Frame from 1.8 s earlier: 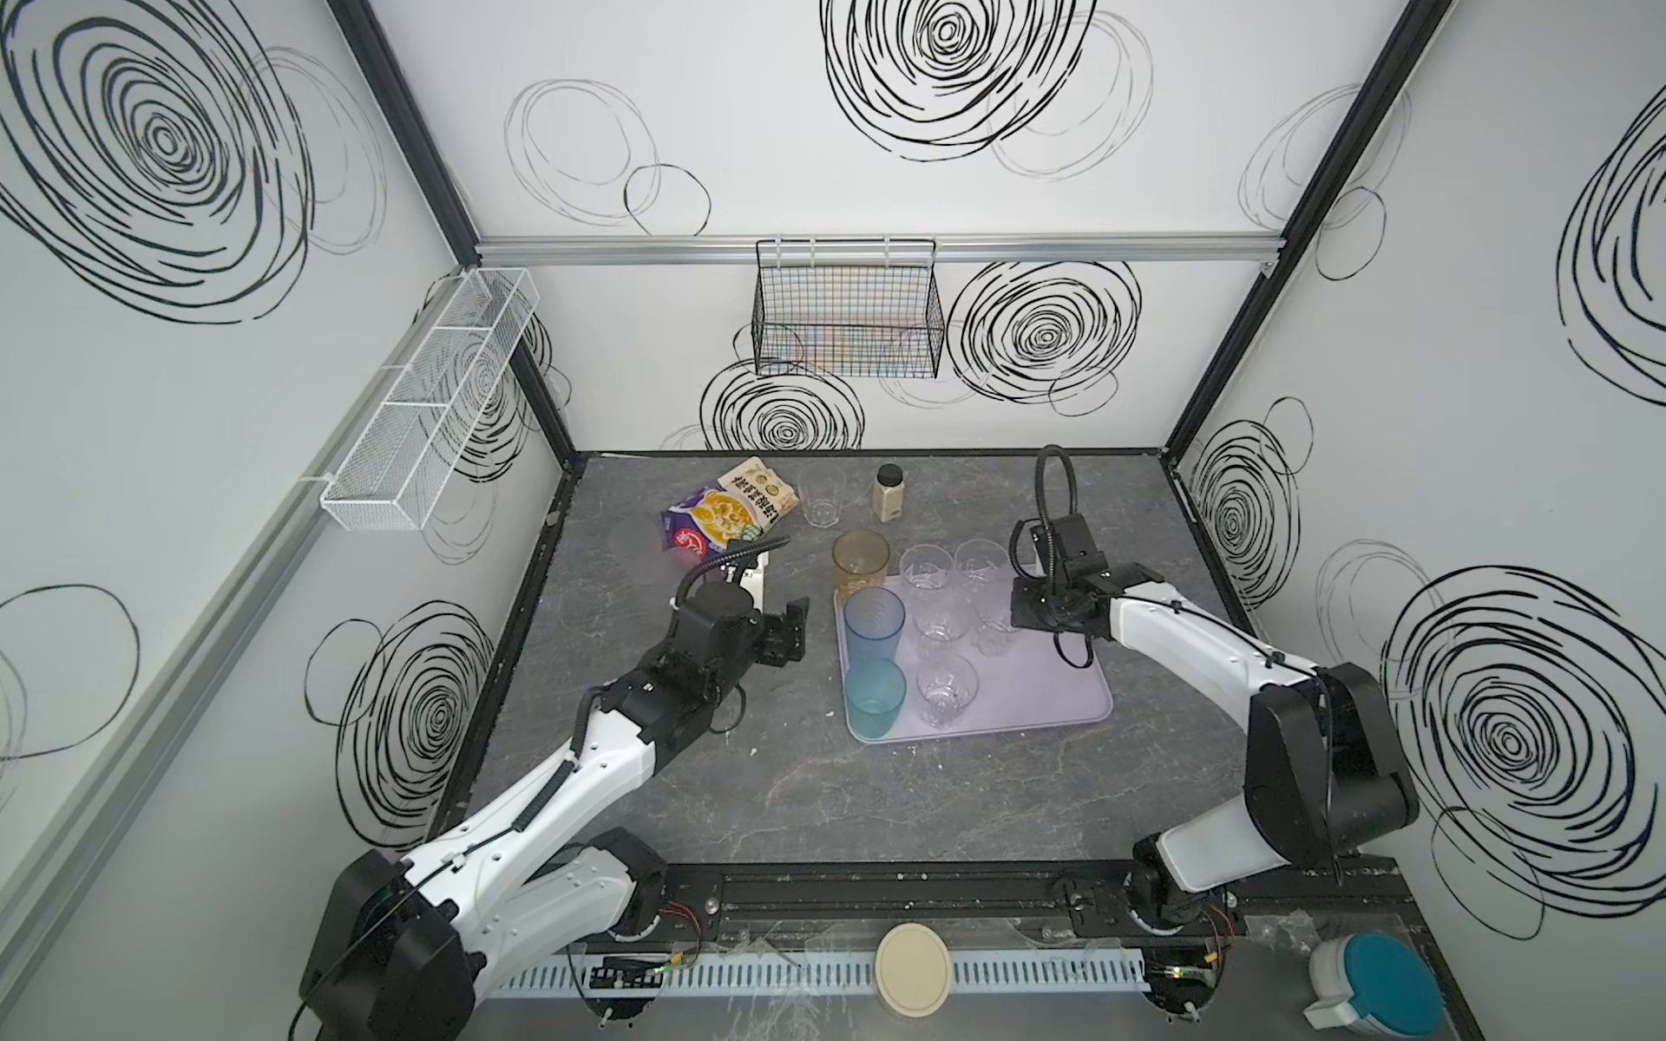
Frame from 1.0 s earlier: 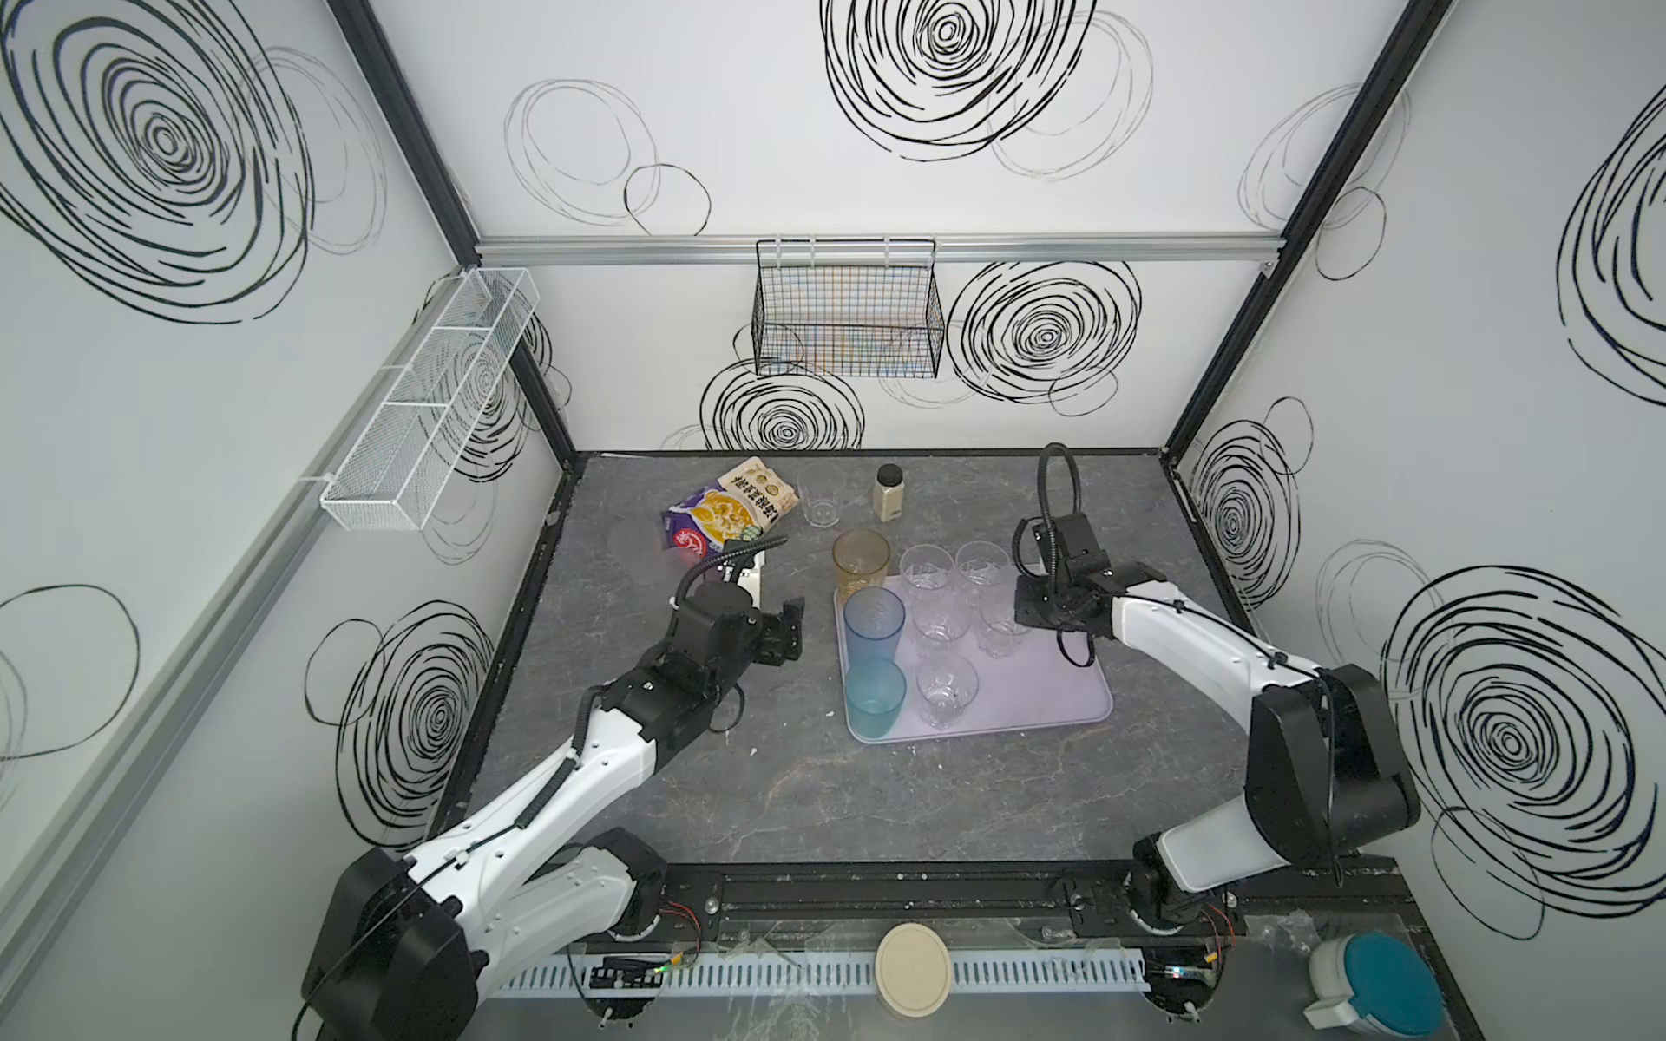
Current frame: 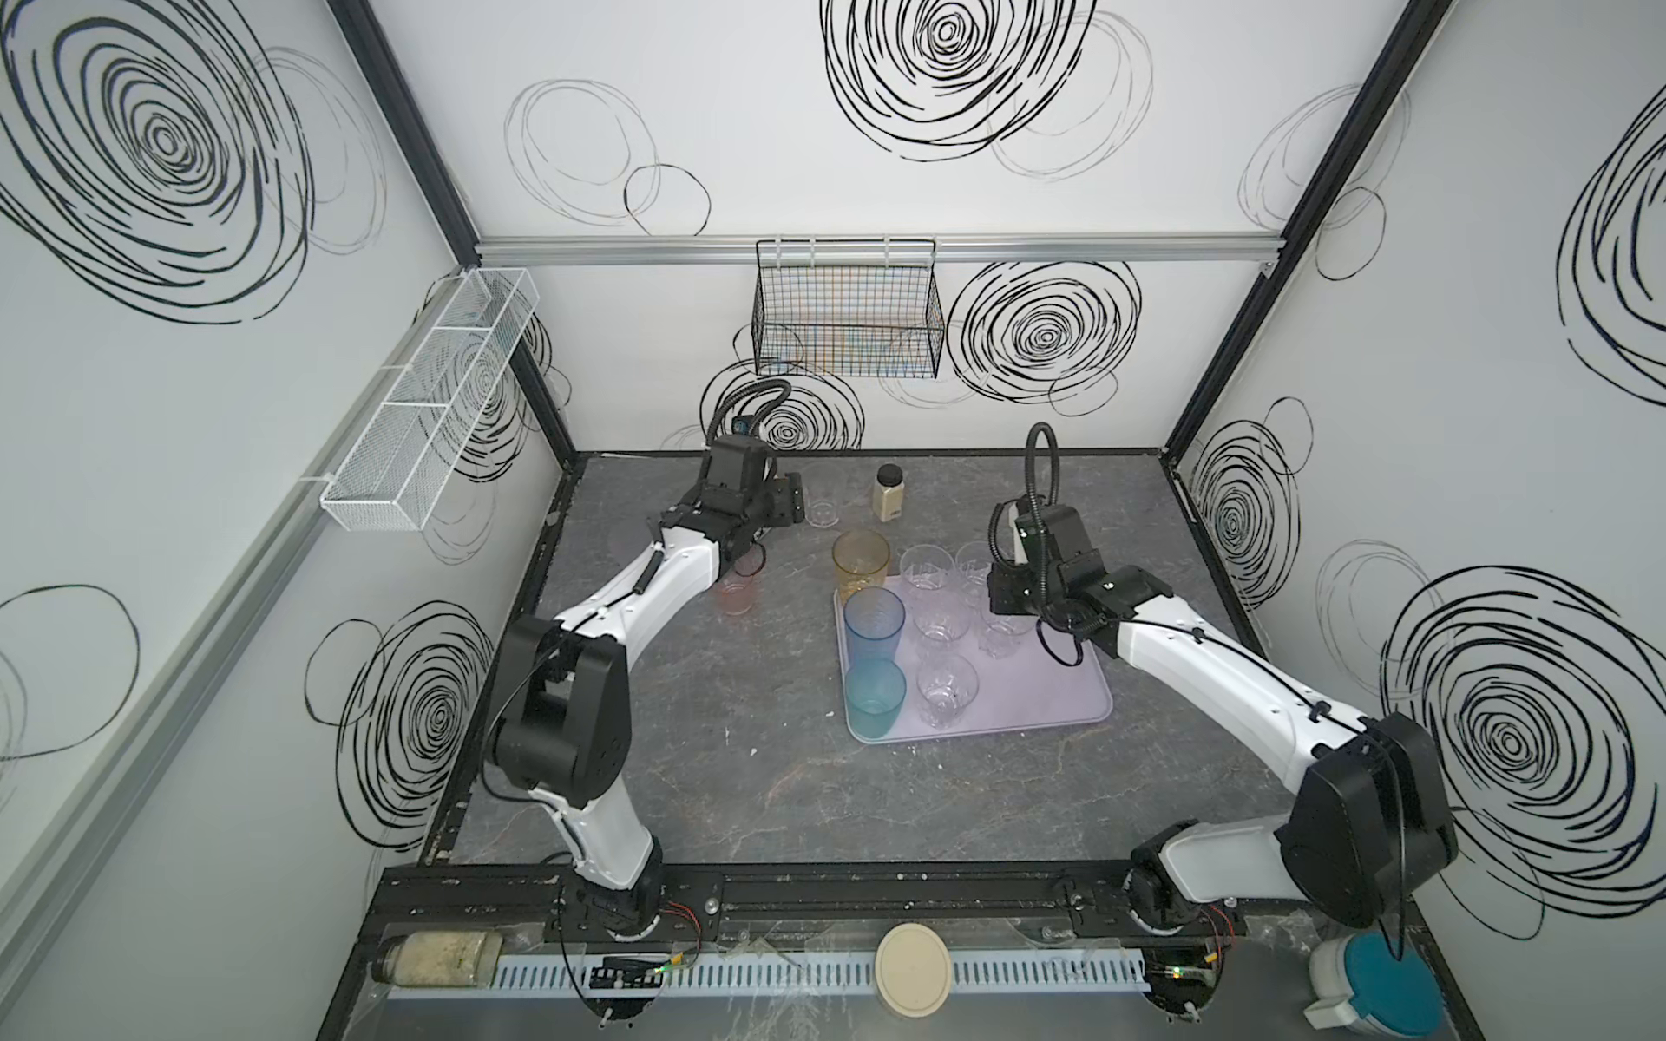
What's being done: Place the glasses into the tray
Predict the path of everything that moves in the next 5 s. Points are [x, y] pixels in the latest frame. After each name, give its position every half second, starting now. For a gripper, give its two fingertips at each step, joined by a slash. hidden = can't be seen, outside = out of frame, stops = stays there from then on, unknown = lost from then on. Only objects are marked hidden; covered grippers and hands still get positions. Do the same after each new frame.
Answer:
clear faceted glass: [823, 505] [823, 505] [822, 504] [821, 499] [809, 489] [801, 520] [864, 556] [905, 549] [945, 542] [964, 542] [978, 543]
robot's left gripper: [751, 490]/[798, 487] [783, 477]/[821, 473] [792, 482]/[821, 480] [802, 494]/[806, 494] [782, 483]/[785, 483] [770, 521]/[773, 521] [838, 553]/[842, 554] [889, 554]/[893, 556] [911, 540]/[914, 541] [932, 545]/[937, 546] [936, 535]/[975, 549]
robot's right gripper: [984, 583]/[1004, 583] [984, 582]/[1005, 582] [983, 585]/[1004, 586] [980, 588]/[1000, 589] [977, 585]/[997, 585] [958, 593]/[980, 592] [916, 570]/[939, 568] [920, 558]/[953, 554] [935, 567]/[969, 565] [961, 559]/[983, 559] [998, 543]/[1002, 543]

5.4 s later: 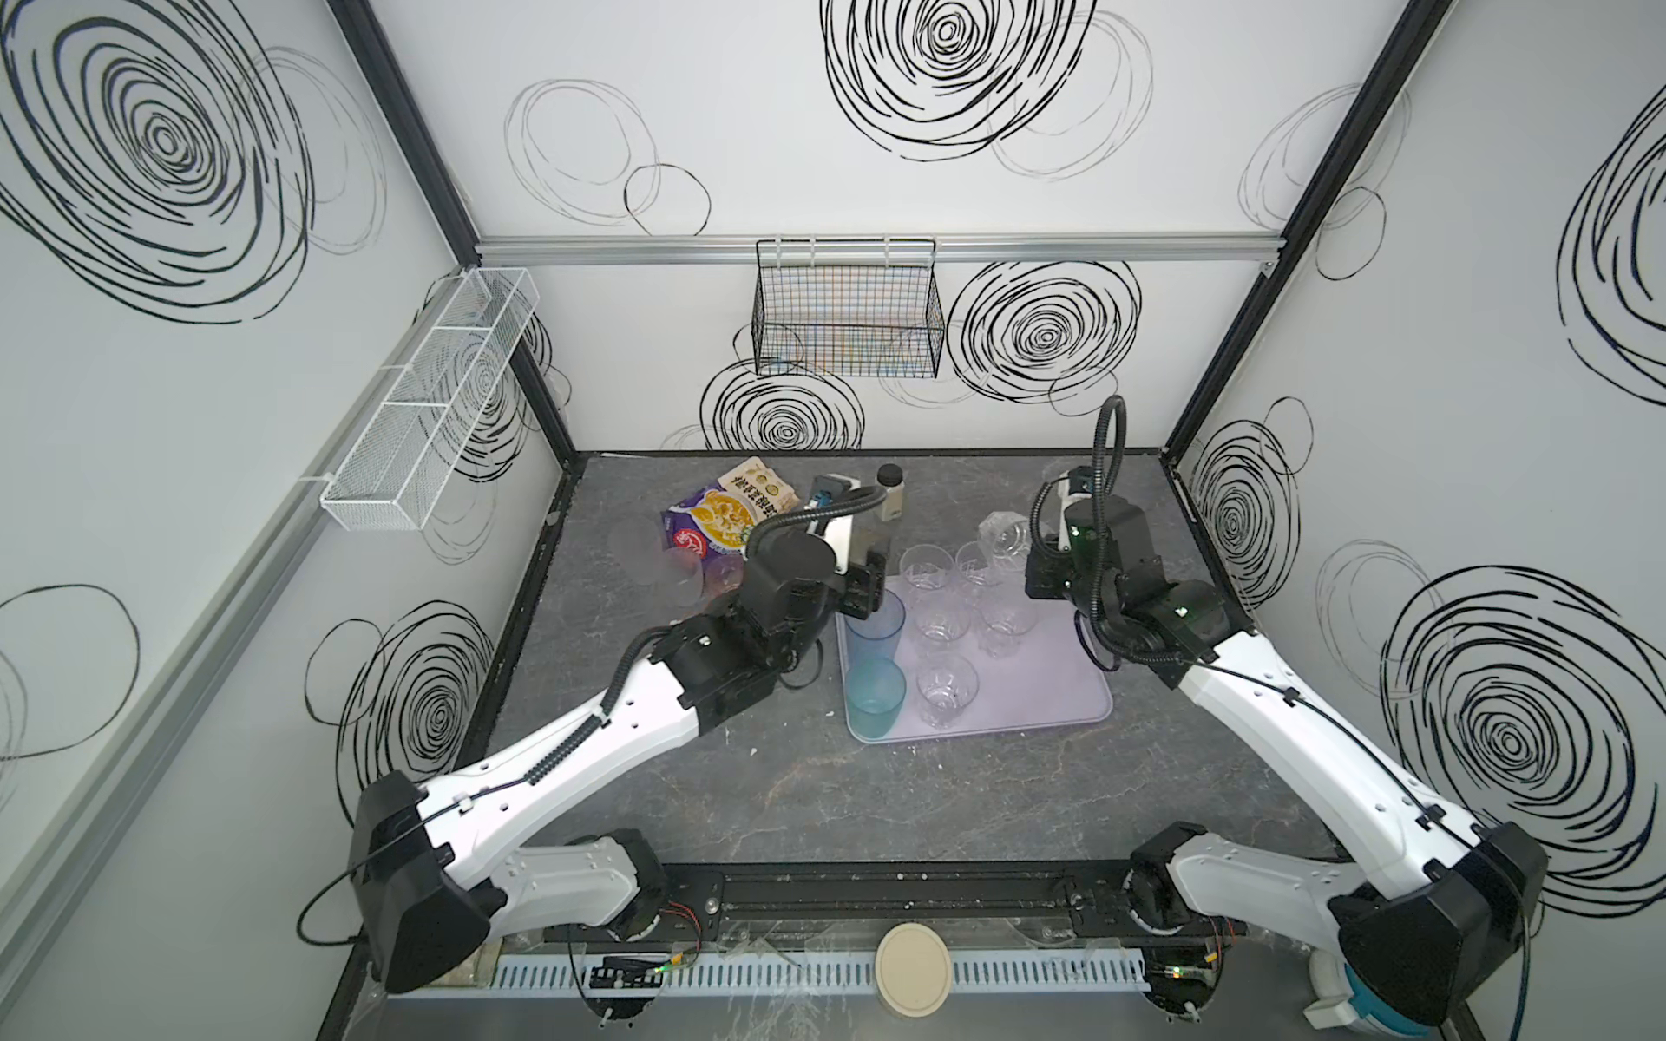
clear faceted glass: [1005, 539] [1059, 648] [1044, 679] [1029, 690] stops
robot's left gripper: [834, 525]/[884, 539] [750, 565]/[797, 571] [743, 565]/[790, 569] [739, 565]/[786, 568] [735, 565]/[782, 566] [729, 567]/[776, 566] [694, 570]/[746, 562] [627, 570]/[663, 549] [599, 537]/[632, 516] [608, 559]/[629, 547] [613, 562]/[618, 559]
robot's right gripper: [1034, 548]/[1038, 548] [1075, 648]/[1080, 649] [1059, 688]/[1063, 689] [1040, 703]/[1044, 704] [1045, 690]/[1059, 693] [1040, 683]/[1059, 687] [1027, 607]/[1053, 611] [953, 599]/[979, 599] [966, 606]/[992, 606] stops

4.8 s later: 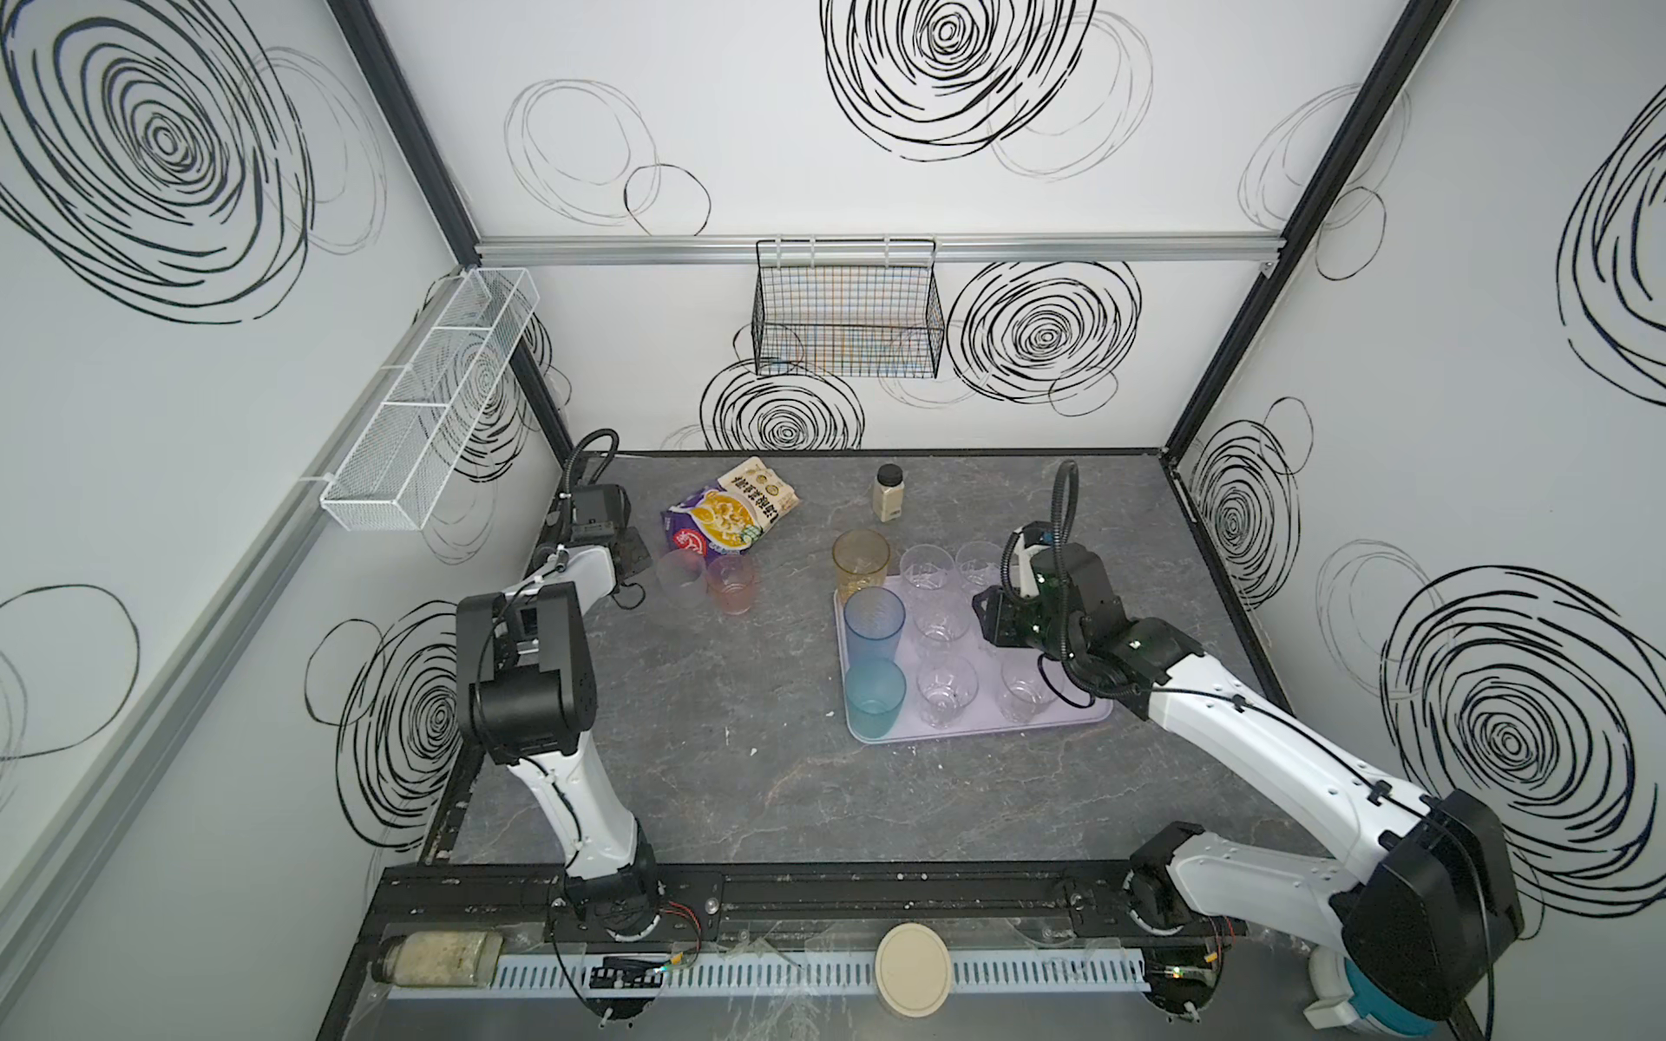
frosted tall glass: [630, 539] [631, 522] [662, 506] [739, 562] [769, 648] stops
robot's left gripper: [613, 565]/[624, 559] [607, 548]/[611, 545] [647, 492]/[652, 490] [745, 579]/[749, 579] [751, 661]/[755, 661] [755, 658]/[759, 658] [755, 656]/[761, 658] [750, 625]/[780, 634] [657, 609]/[703, 600] stops
robot's right gripper: [969, 605]/[995, 606] [961, 610]/[988, 612] [959, 611]/[986, 612] [930, 609]/[957, 606] [845, 661]/[873, 650] [841, 657]/[868, 646] [850, 657]/[876, 648] [852, 654]/[878, 645] [801, 635]/[829, 622] [761, 636]/[788, 622] [775, 646]/[798, 632]

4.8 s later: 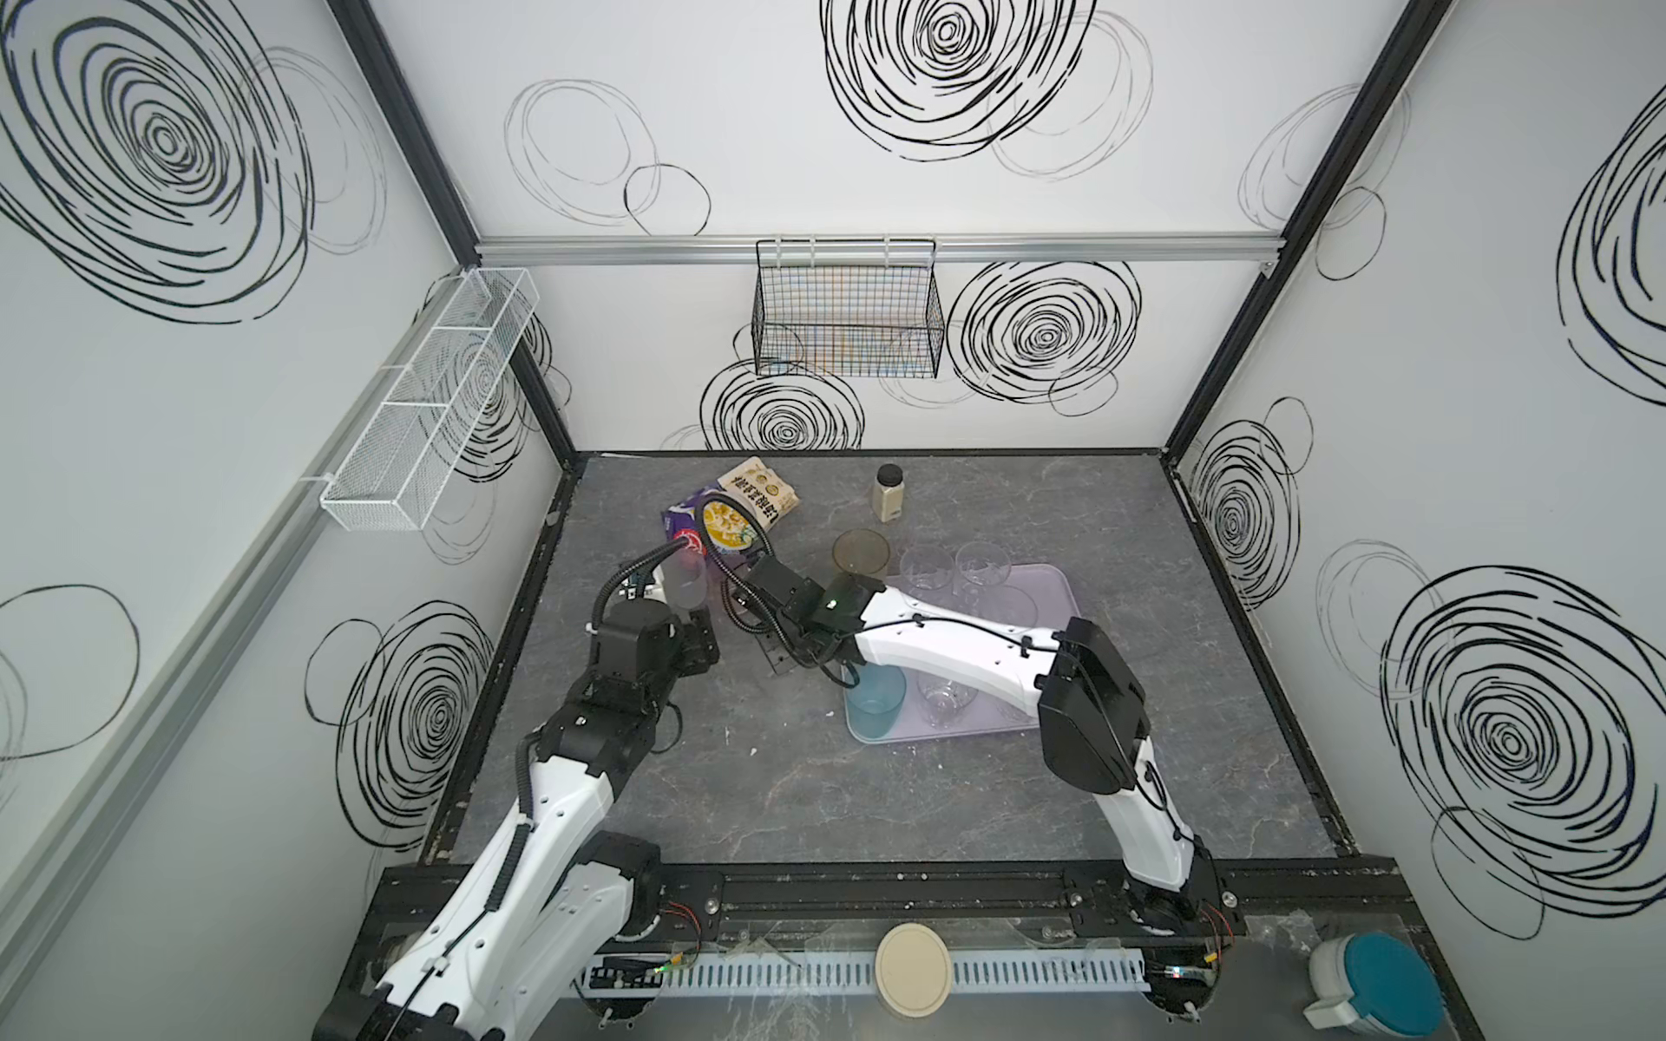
frosted tall glass: [778, 653] [778, 653] [773, 645] [929, 519] [1056, 523] [1065, 555] [1048, 560] [1046, 560] [1046, 560] [1046, 560] hidden
robot's left gripper: [655, 622]/[706, 611] [661, 619]/[711, 607] [660, 622]/[710, 610] [664, 582]/[717, 575] [734, 588]/[787, 591] [725, 591]/[777, 590] [721, 592]/[771, 589] [718, 593]/[768, 589] [717, 598]/[765, 590] [705, 588]/[750, 577] [642, 578]/[682, 561]
robot's right gripper: [771, 645]/[798, 630] [789, 652]/[805, 643] [793, 639]/[797, 637] [905, 488]/[909, 488] [1128, 537]/[1132, 538] [1088, 559]/[1091, 560] [1071, 568]/[1074, 569] [1065, 561]/[1078, 564] [1058, 546]/[1077, 551] [1025, 502]/[1049, 506] [973, 557]/[996, 556]

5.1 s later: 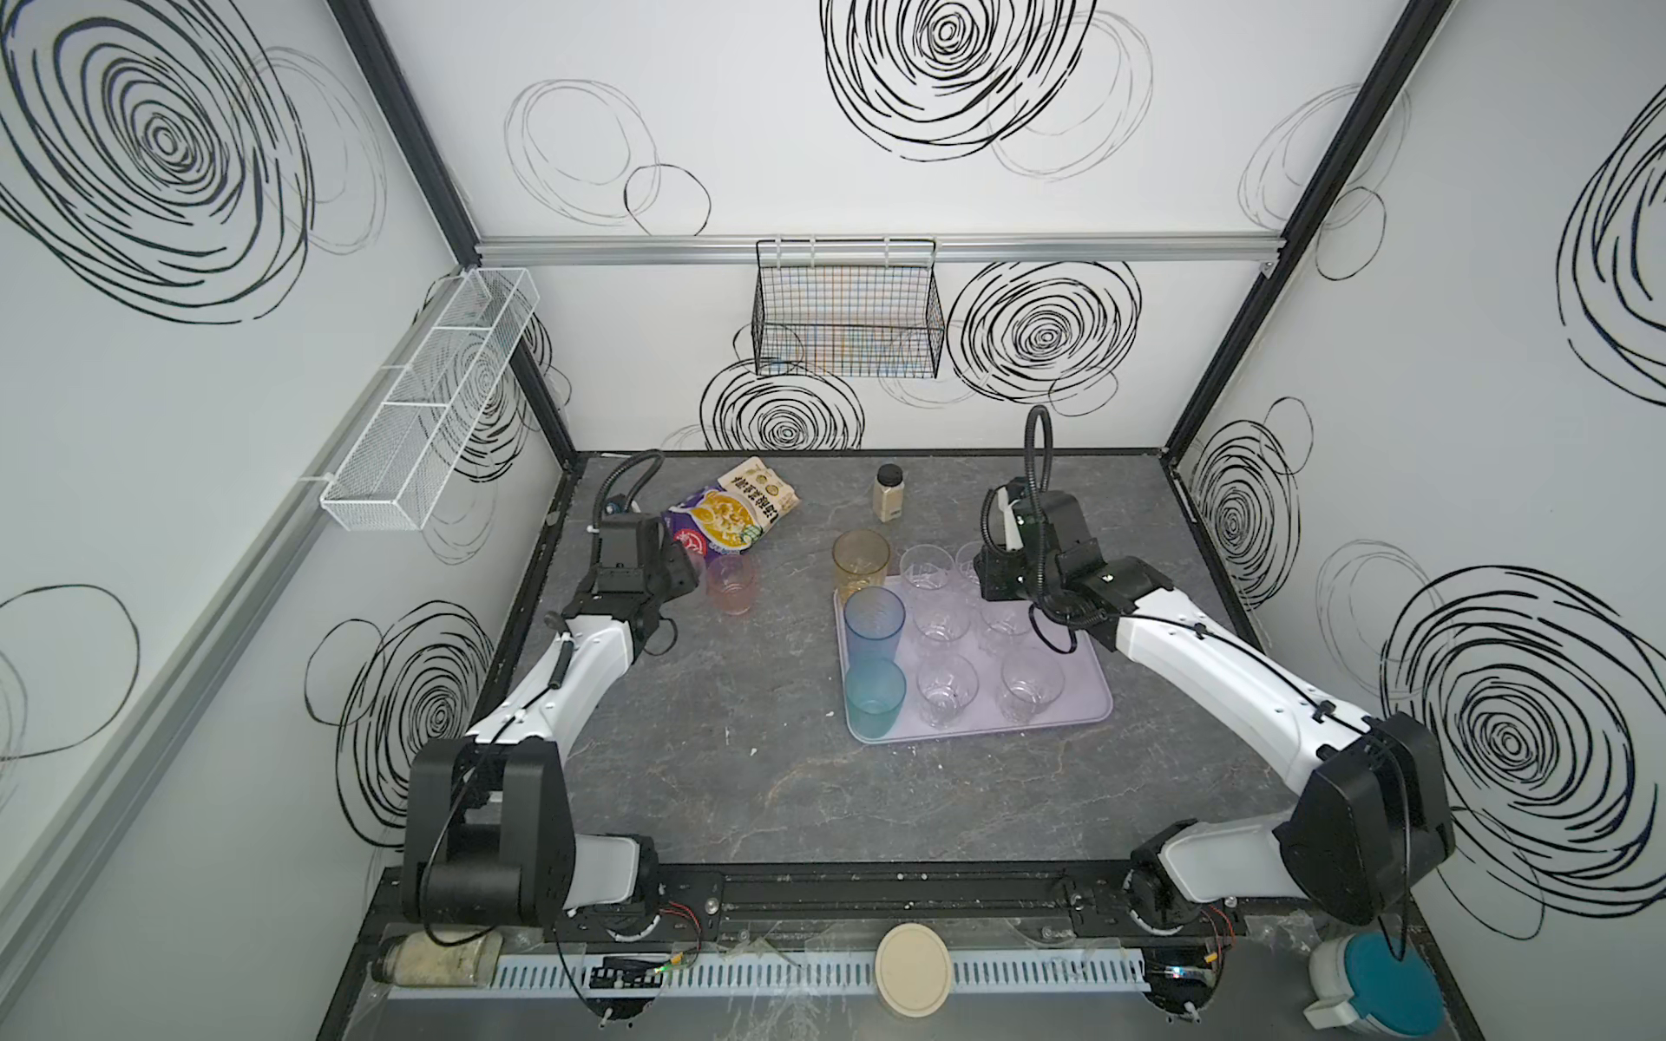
small clear glass: [679, 573] [679, 573] [677, 573] [671, 571] [703, 572] [739, 604] [763, 656] [778, 687] [778, 687] [777, 684] [772, 636]
robot's left gripper: [644, 573]/[681, 559] [645, 582]/[676, 570] [645, 585]/[660, 579] [645, 583]/[648, 582] [638, 561]/[640, 560] [740, 625]/[742, 625] [751, 683]/[753, 683] [729, 662]/[756, 660] [627, 615]/[672, 598] [626, 621]/[674, 604] [630, 554]/[683, 543]
robot's right gripper: [971, 565]/[993, 564] [973, 566]/[996, 566] [979, 570]/[1002, 570] [992, 568]/[1015, 569] [971, 590]/[991, 591] [858, 634]/[875, 629] [826, 687]/[843, 680] [818, 683]/[836, 675] [765, 666]/[787, 653] [788, 681]/[799, 673] [783, 619]/[786, 617]

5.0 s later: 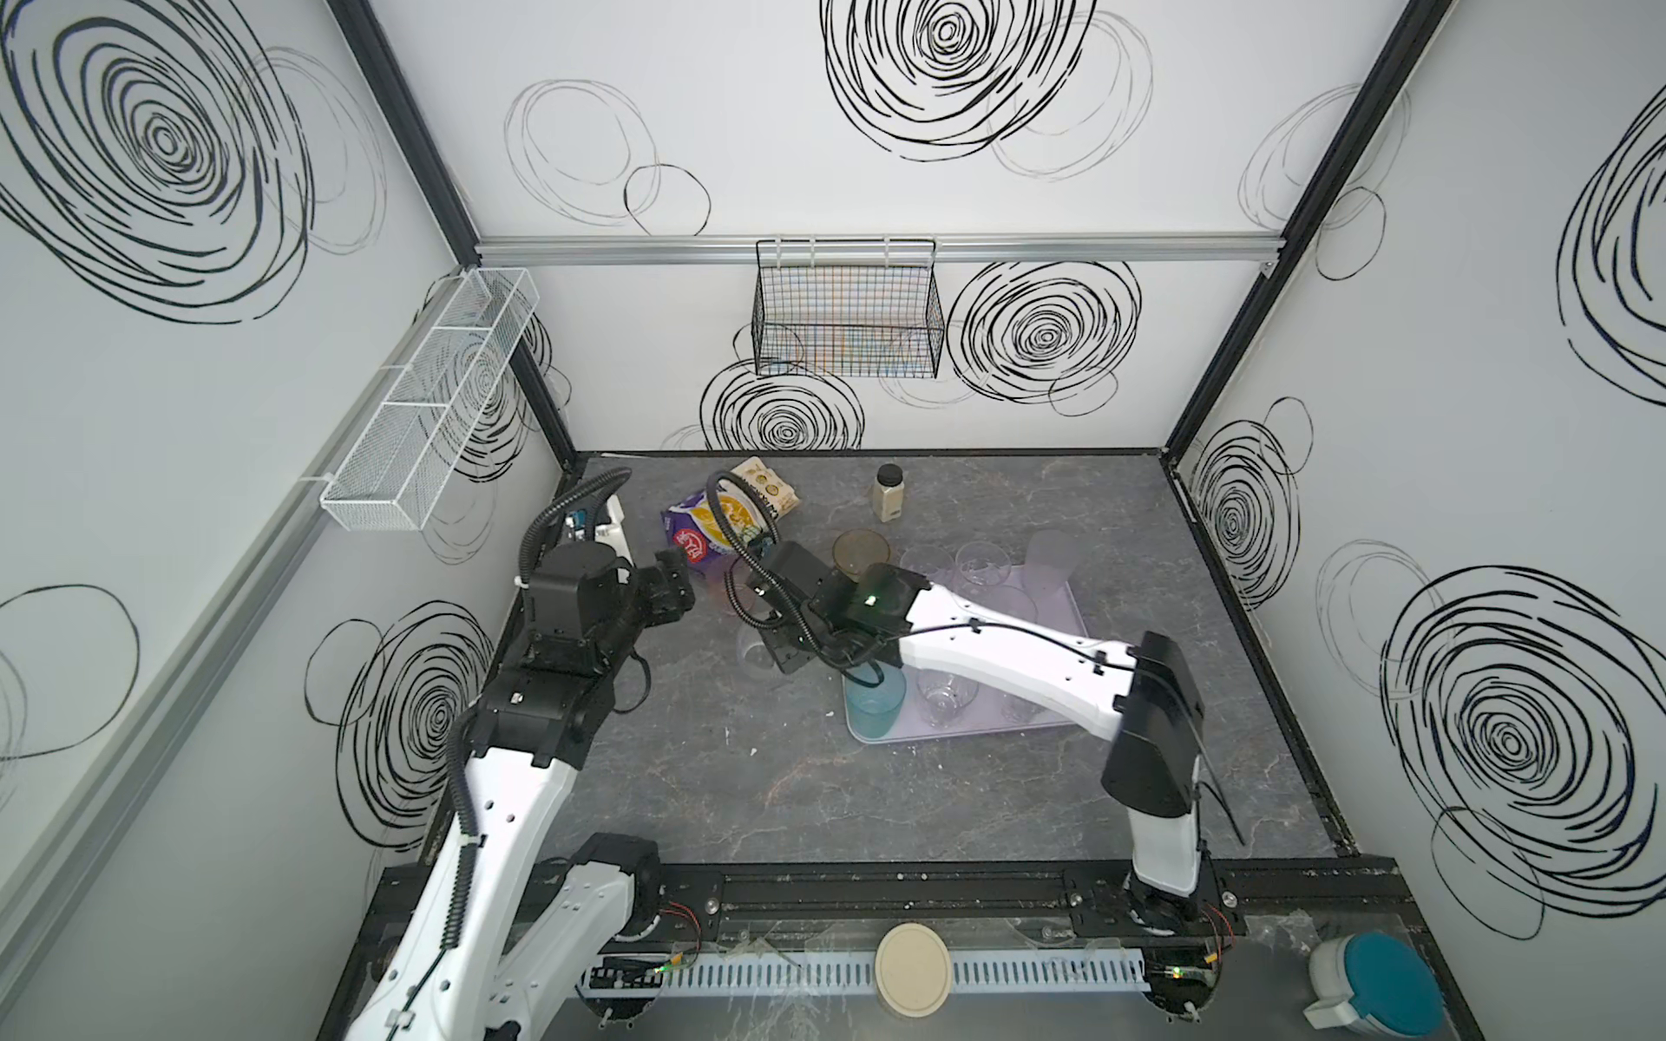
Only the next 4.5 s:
small clear glass: [758, 645] [963, 528] [1097, 565] [1086, 584] [1075, 603] hidden hidden hidden hidden hidden
robot's left gripper: [630, 562]/[683, 550] [745, 586]/[797, 599] [770, 609]/[819, 625] [756, 607]/[806, 618] [754, 608]/[803, 618] [750, 608]/[800, 618] [738, 608]/[787, 613] [653, 607]/[702, 595] [649, 584]/[692, 569] [692, 583]/[726, 575]
robot's right gripper: [780, 628]/[784, 626] [1013, 517]/[1016, 517] [1124, 568]/[1127, 569] [1092, 615]/[1095, 616] [1085, 616]/[1090, 617] [1069, 579]/[1092, 586] [987, 552]/[1014, 554] [962, 563]/[989, 564] [969, 585]/[996, 584] [974, 592]/[1001, 591]

